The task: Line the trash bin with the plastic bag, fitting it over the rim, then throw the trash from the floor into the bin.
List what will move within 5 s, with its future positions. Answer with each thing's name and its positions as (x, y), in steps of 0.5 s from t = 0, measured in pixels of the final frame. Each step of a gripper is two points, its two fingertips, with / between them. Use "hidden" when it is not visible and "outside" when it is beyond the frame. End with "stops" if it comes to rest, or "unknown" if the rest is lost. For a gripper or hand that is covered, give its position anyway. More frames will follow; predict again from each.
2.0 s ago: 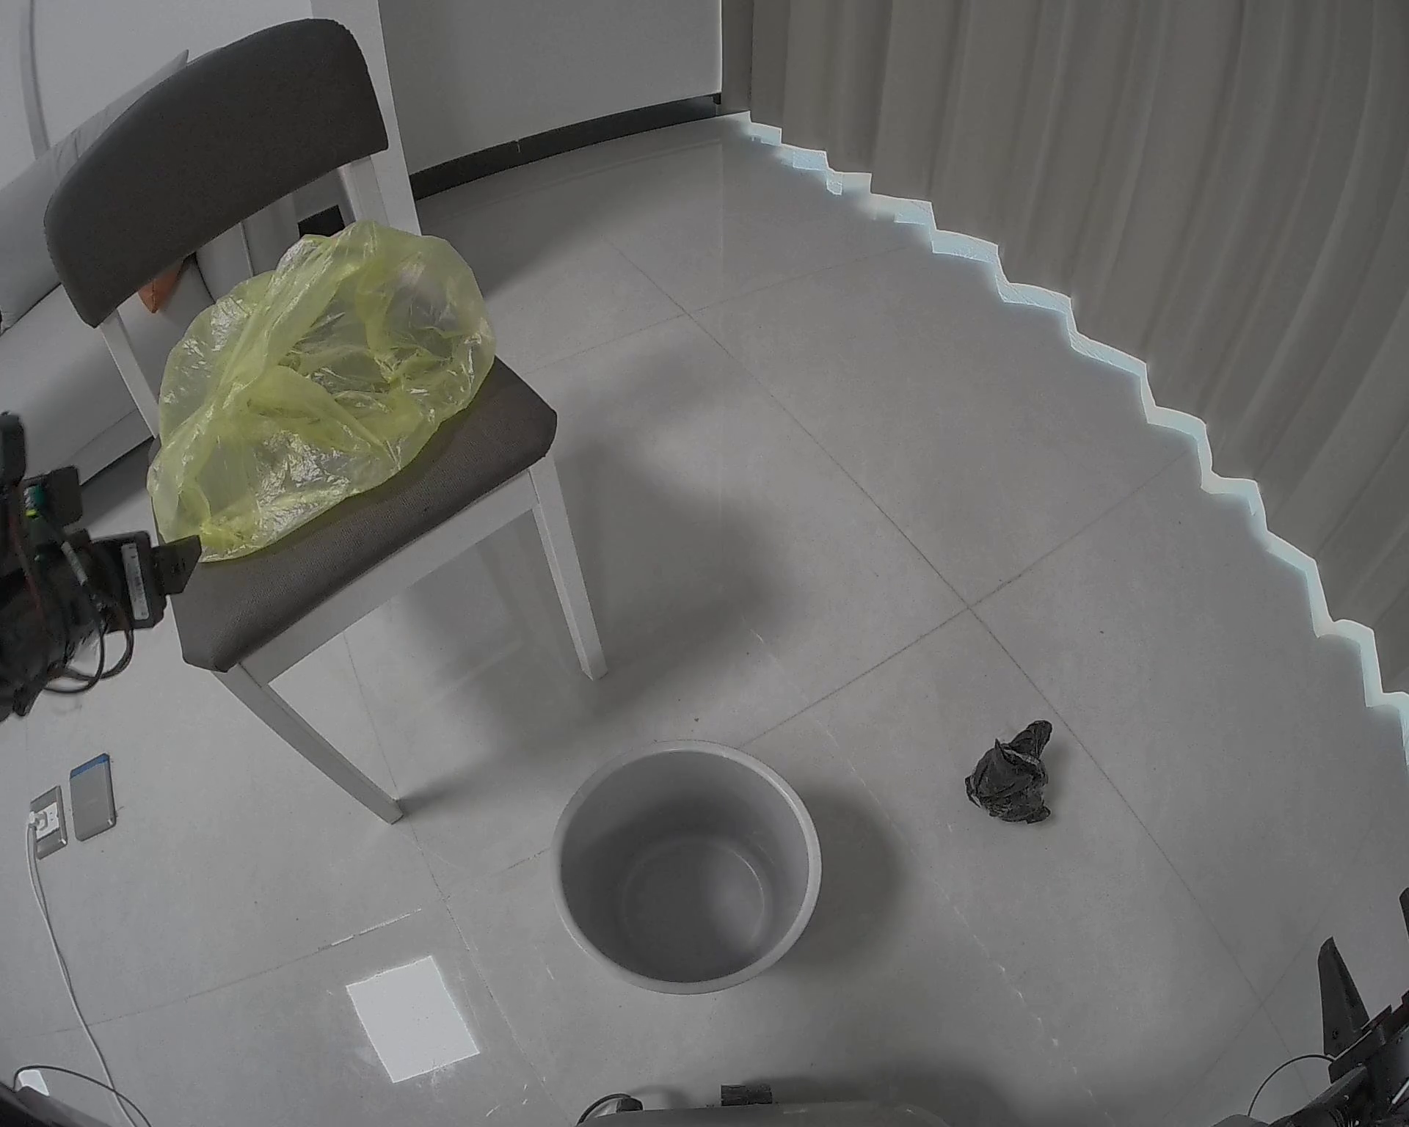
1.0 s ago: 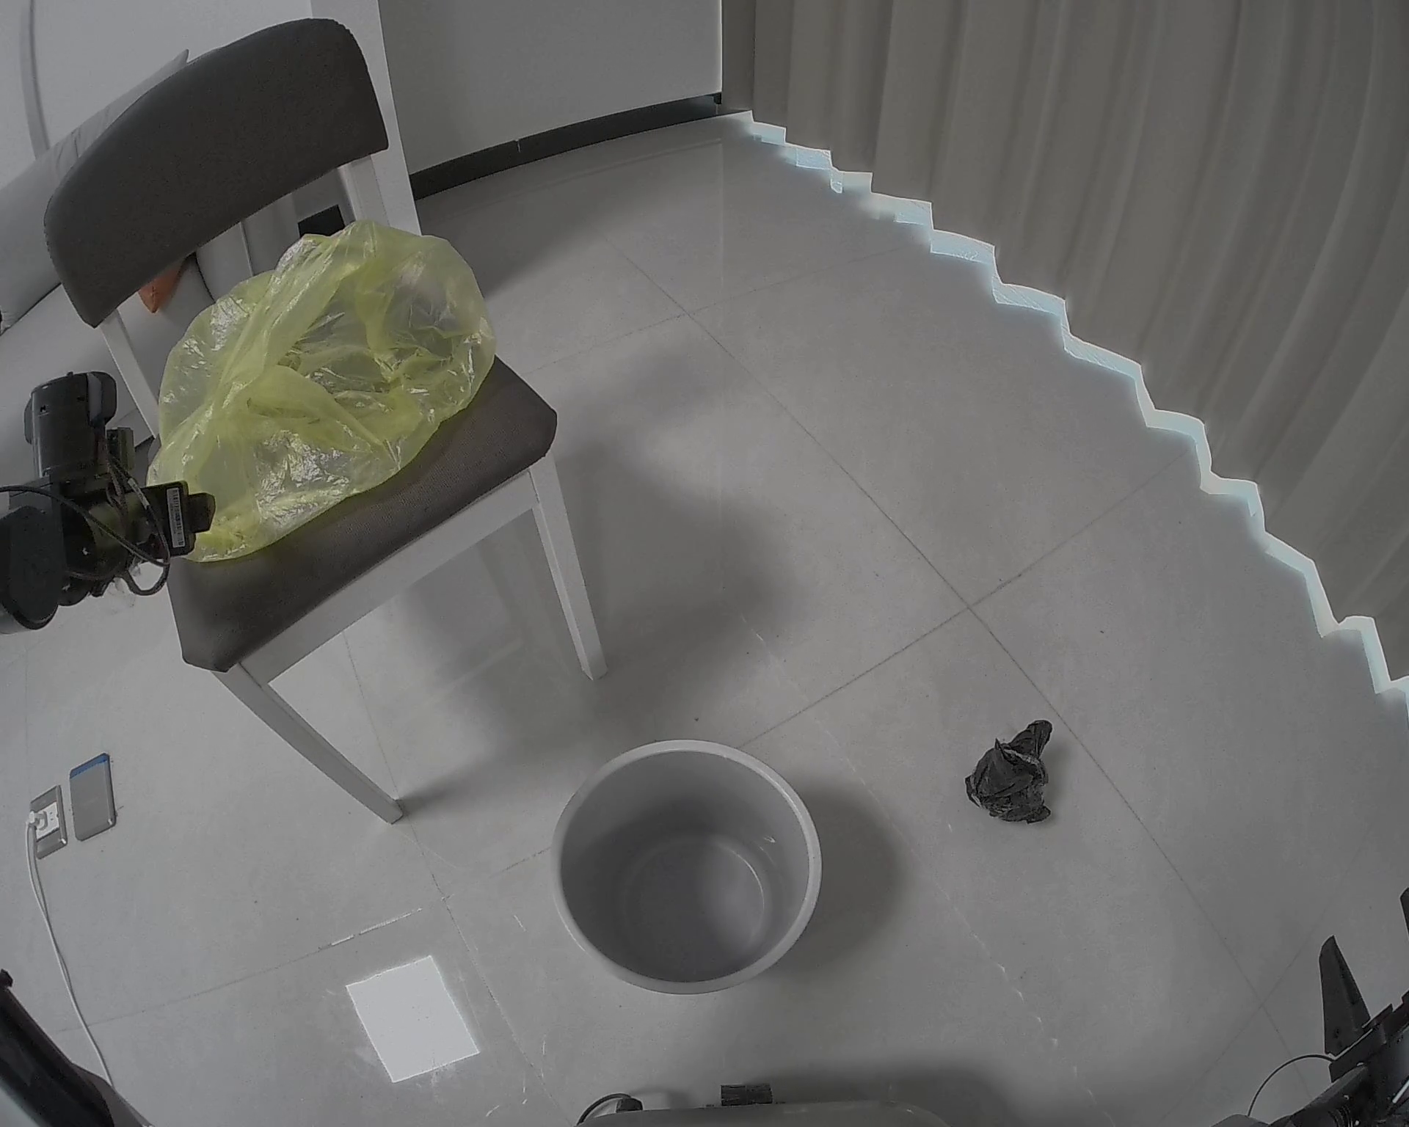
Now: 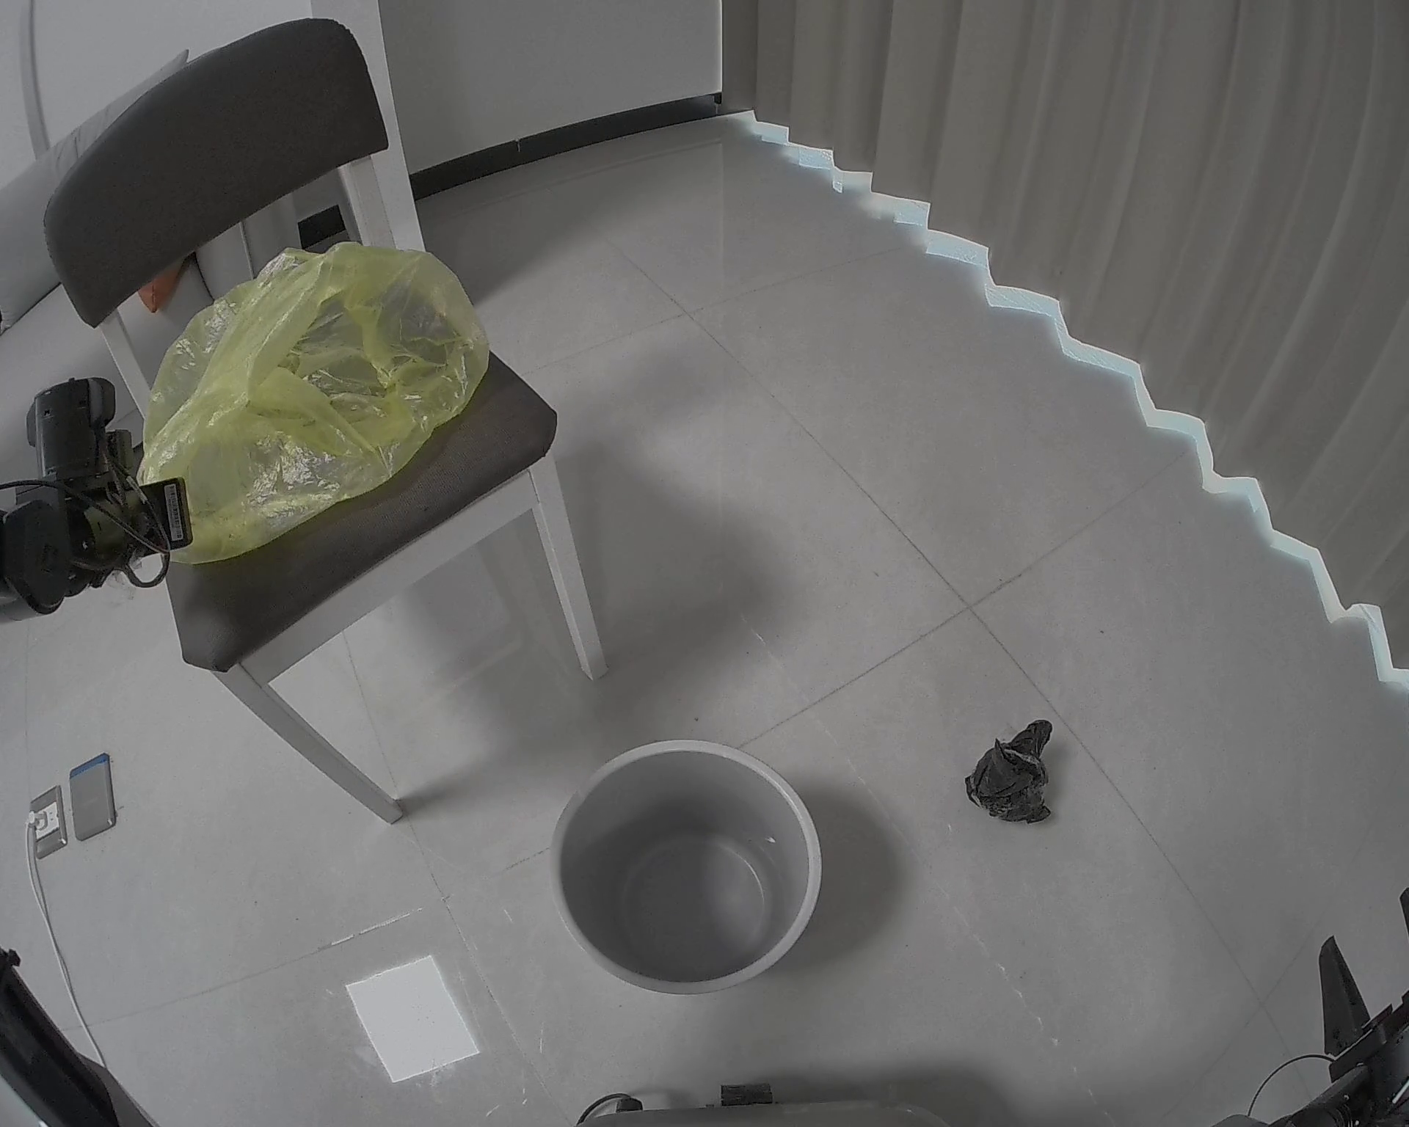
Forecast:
yellow plastic bag: (315, 401) (339, 382) (363, 363) (538, 354) (712, 345) (787, 351) (795, 368) (804, 385) (819, 357) (831, 340) (827, 365)
robot's left gripper: (164, 519)/(168, 518) (222, 408)/(228, 407) (407, 136)/(415, 136) (578, 25)/(588, 25) (756, 66)/(769, 69) (837, 42)/(850, 45) (896, 27)/(910, 30) (914, 33)/(928, 36) (936, 37)/(950, 41) (952, 31)/(966, 34) (968, 30)/(982, 34)
robot's right gripper: (1334, 938)/(1406, 895) outside outside (1199, 305)/(1263, 329) (1190, 370)/(1249, 389) (1114, 433)/(1180, 447) (1040, 361)/(1111, 399) (995, 469)/(1070, 495) (1025, 413)/(1089, 447) (983, 452)/(1052, 481) (968, 488)/(1038, 512)

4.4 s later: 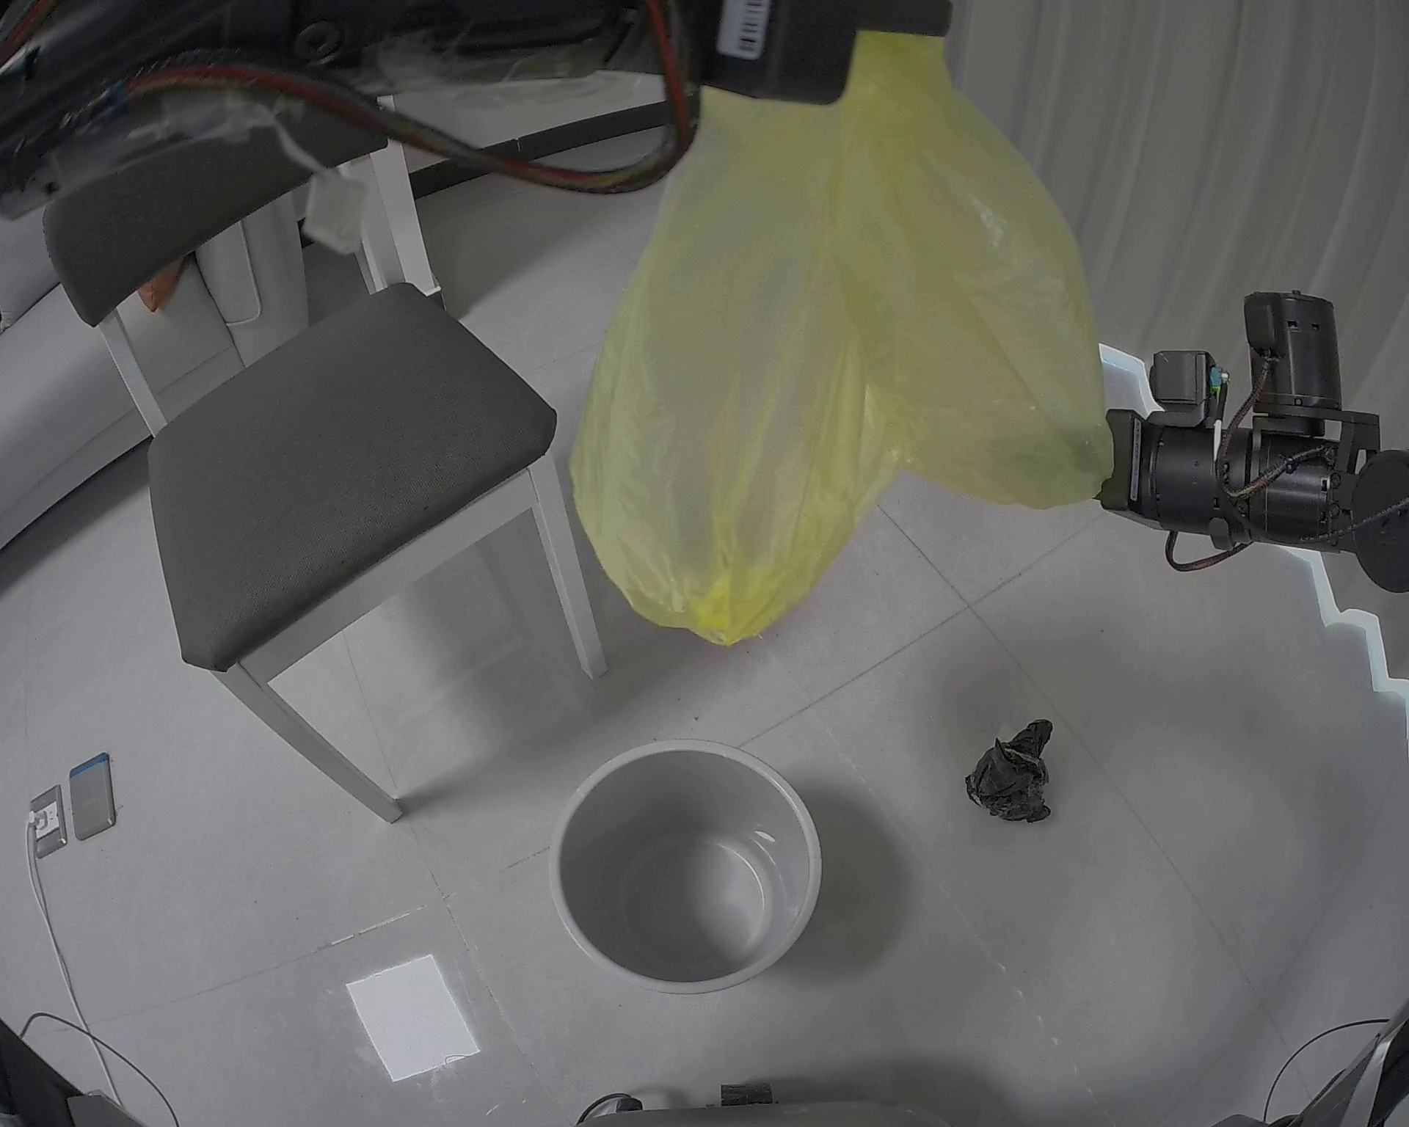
yellow plastic bag: (832, 335) (826, 363) (832, 370) (841, 346) (811, 509) (781, 672) (761, 729) (745, 759) (732, 795) (727, 845) (719, 871)
robot's left gripper: (949, 29)/(963, 32) (965, 28)/(979, 32) (986, 33)/(1000, 37) (941, 7)/(955, 10) (729, 329)/(741, 330) (542, 676)/(551, 676) (547, 713)/(555, 712) (538, 766)/(544, 766) (571, 826)/(577, 826) (558, 913)/(564, 913) (575, 924)/(581, 925)
robot's right gripper: (984, 455)/(1053, 484) (974, 470)/(1043, 496) (964, 493)/(1026, 516) (1008, 491)/(1011, 493) (1051, 539)/(1054, 541) (994, 686)/(998, 686) (938, 735)/(942, 735) (886, 758)/(889, 757) (868, 802)/(872, 801) (873, 876)/(877, 875) (846, 885)/(850, 883)

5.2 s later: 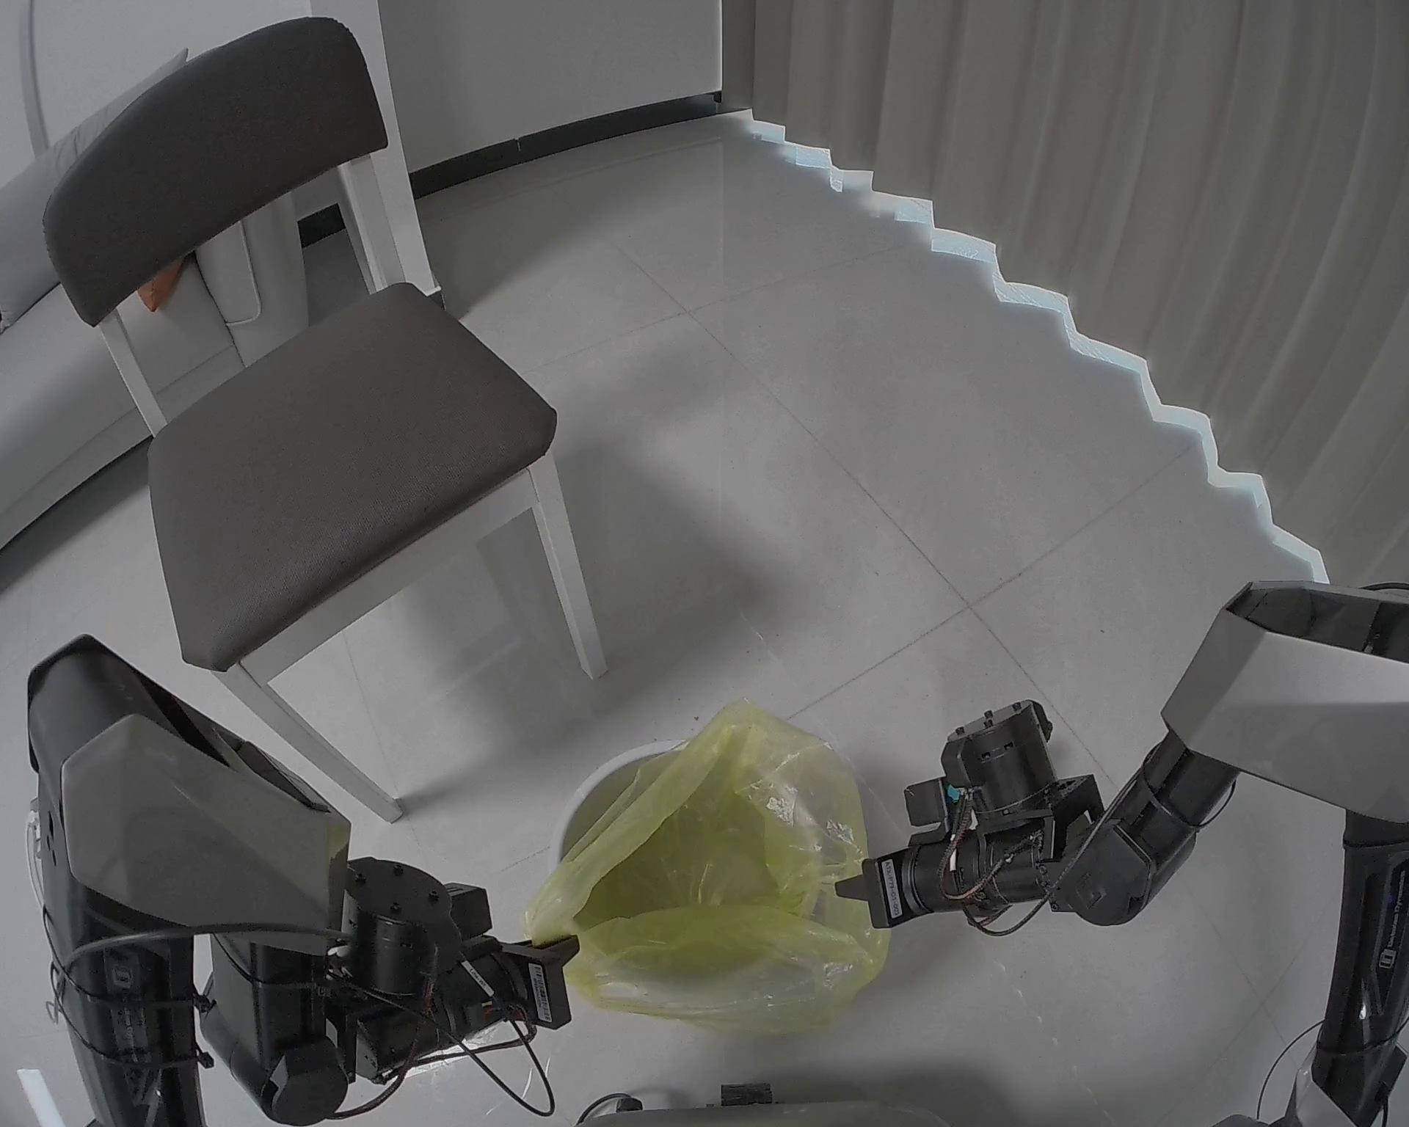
yellow plastic bag: (718, 876) (716, 869) (709, 867) (691, 865) stops
robot's left gripper: (571, 949)/(576, 950) (563, 930)/(568, 931) (558, 949)/(563, 950) (497, 930)/(588, 945) (469, 863)/(567, 880) (503, 820)/(596, 838) (462, 787)/(551, 803) (470, 786)/(556, 787) (456, 768)/(543, 767) (444, 817)/(530, 819) (452, 859)/(538, 864)
robot's right gripper: (841, 888)/(853, 885) (833, 851)/(918, 826) (792, 785)/(879, 764) (781, 793)/(867, 772) (779, 797)/(865, 776) (778, 807)/(863, 786) (784, 804)/(870, 783) (779, 808)/(864, 786) (820, 814)/(899, 796) (803, 830)/(882, 810) (804, 803)/(884, 783)

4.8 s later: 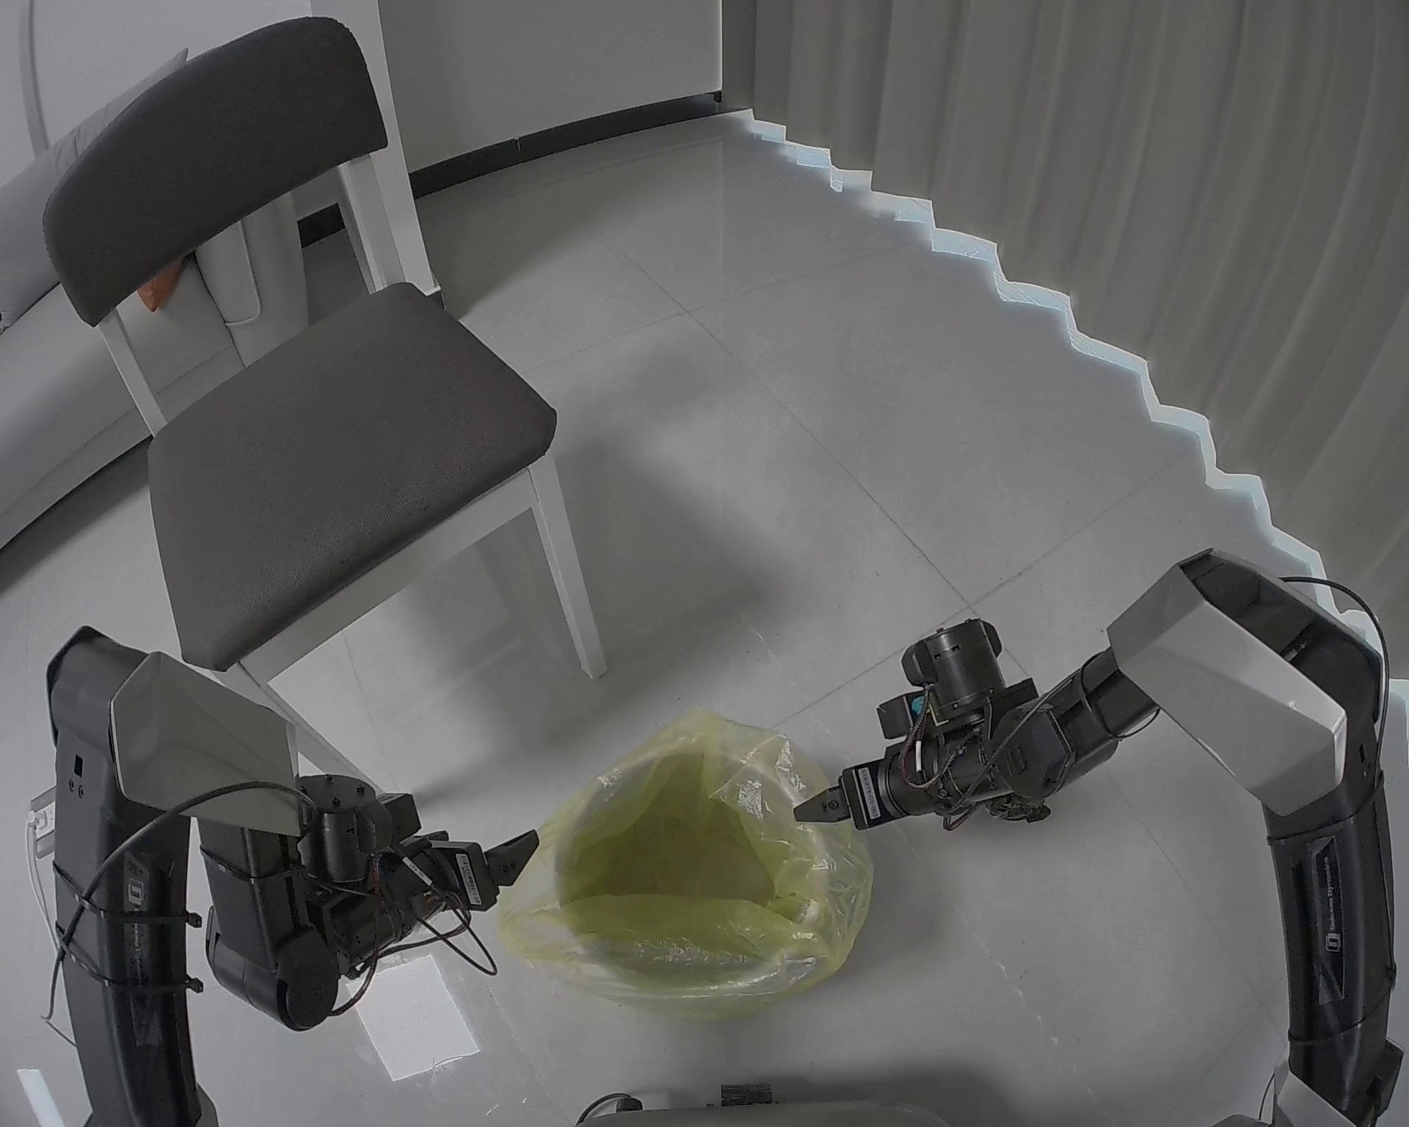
robot's left gripper: (450, 842)/(536, 846) (450, 874)/(536, 881) (457, 874)/(543, 883) (459, 868)/(543, 875) (439, 836)/(524, 842) (431, 838)/(517, 844) (433, 840)/(518, 846) (440, 841)/(526, 847) (451, 860)/(539, 869) (452, 866)/(540, 876) (444, 869)/(533, 879)
robot's right gripper: (801, 814)/(881, 794) (823, 798)/(902, 779) (824, 817)/(902, 797) (826, 825)/(904, 805) (873, 801)/(953, 779) (811, 910)/(895, 862) (819, 933)/(898, 883) (836, 918)/(911, 873) (899, 877)/(973, 834) (973, 787)/(1044, 757) (980, 754)/(1047, 725)

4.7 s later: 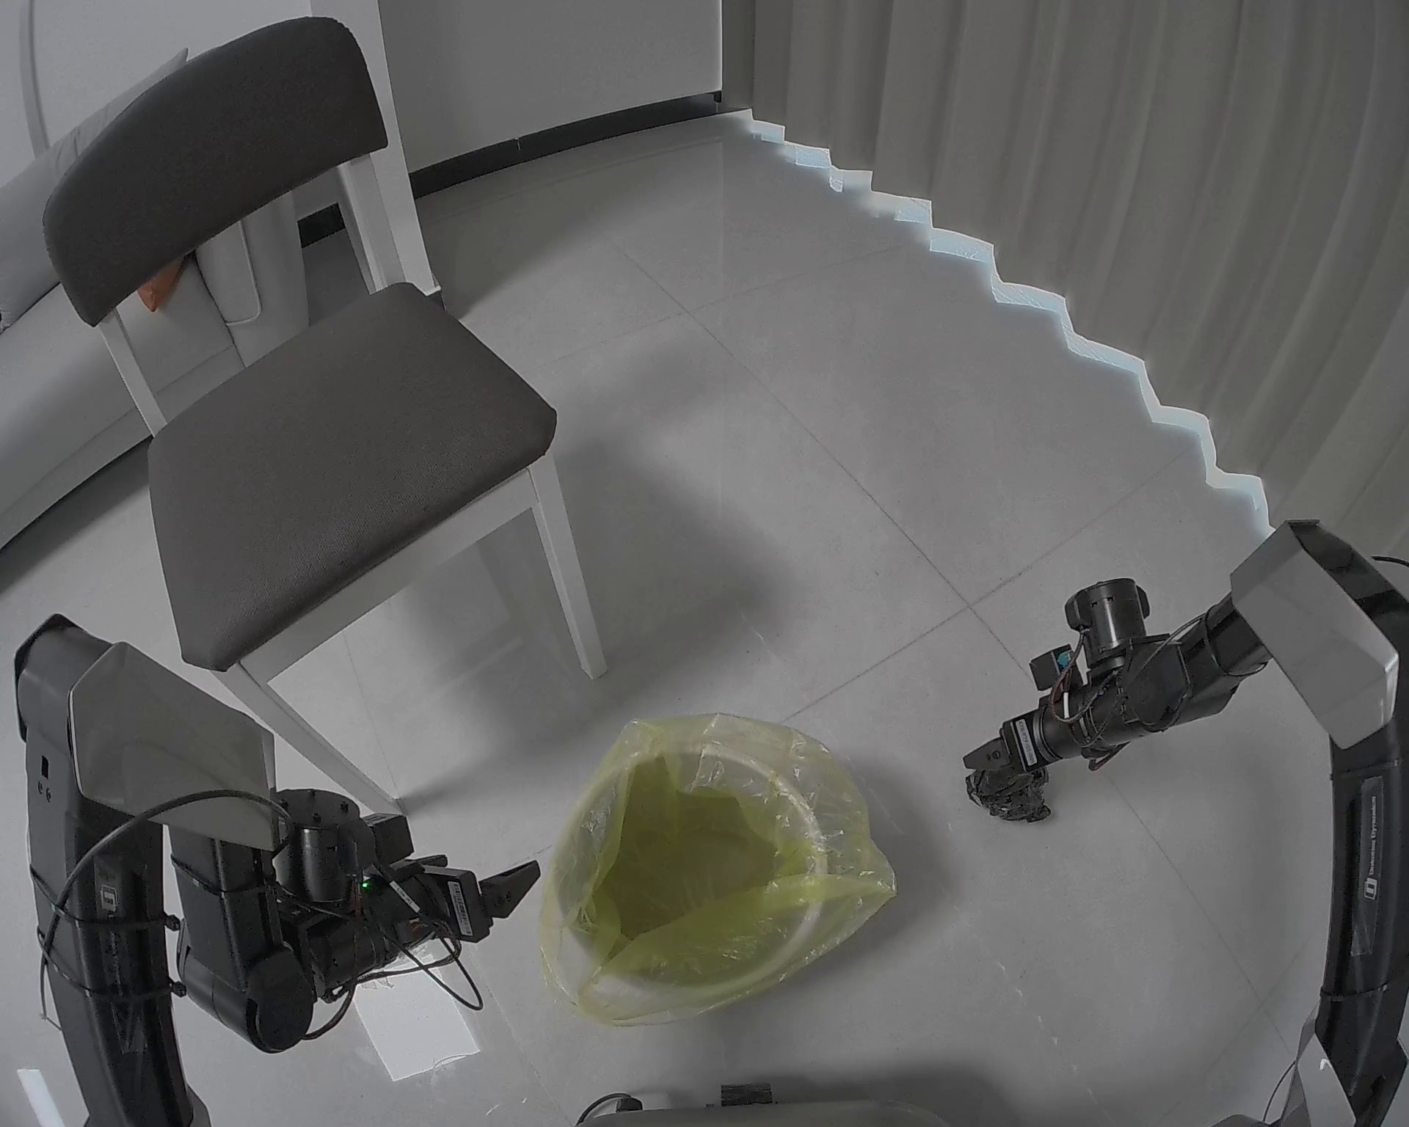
crumpled black and white trash: (1011, 775) (1013, 777) (1016, 779) (1019, 781) (883, 780) (747, 779) (719, 833) (718, 900) (705, 928) (674, 898) (685, 909)
robot's left gripper: (449, 867)/(537, 878) (443, 872)/(532, 883) (443, 876)/(532, 886) (444, 879)/(534, 890) (442, 882)/(532, 893) (429, 864)/(521, 875) (407, 850)/(500, 863) (401, 847)/(495, 860) (408, 849)/(502, 863) stops
robot's right gripper: (969, 763)/(1039, 736) (992, 754)/(1057, 720) (986, 778)/(1049, 745) (1017, 767)/(1021, 765) (918, 702)/(922, 699) (747, 762)/(752, 756) (691, 839)/(695, 833) (711, 905)/(715, 899) (709, 930)/(712, 924) (681, 905)/(684, 900) (674, 936)/(704, 892)

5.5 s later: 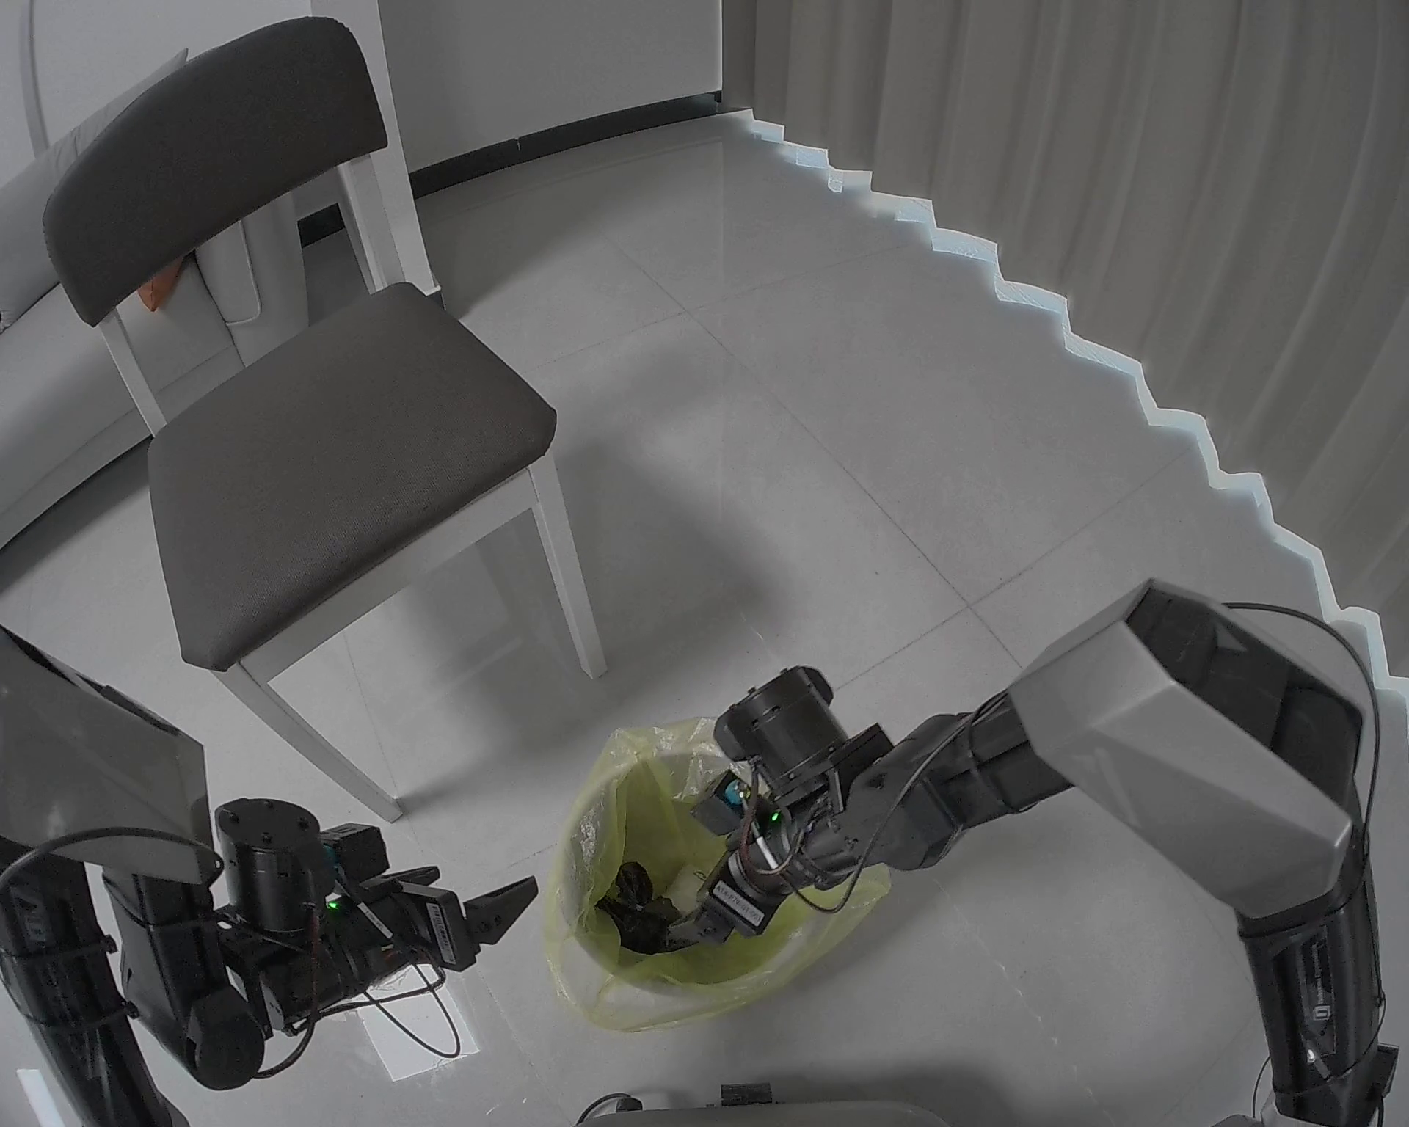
robot's left gripper: (439, 880)/(534, 895) (459, 883)/(552, 897) (438, 889)/(531, 901) (431, 885)/(524, 897) (421, 849)/(516, 863) (354, 795)/(453, 821) (236, 804)/(332, 835) (100, 880)/(184, 941) (103, 946)/(192, 1005) (77, 946)/(176, 989) (77, 946)/(177, 991)
robot's right gripper: (677, 928)/(738, 845) (787, 830)/(858, 761) (828, 817)/(897, 759) (815, 831)/(880, 776) (864, 764)/(936, 707) (1015, 567)/(1109, 517) (1340, 607)/(1406, 564) outside (1365, 938)/outside (1338, 938)/outside (1324, 956)/(1395, 887)

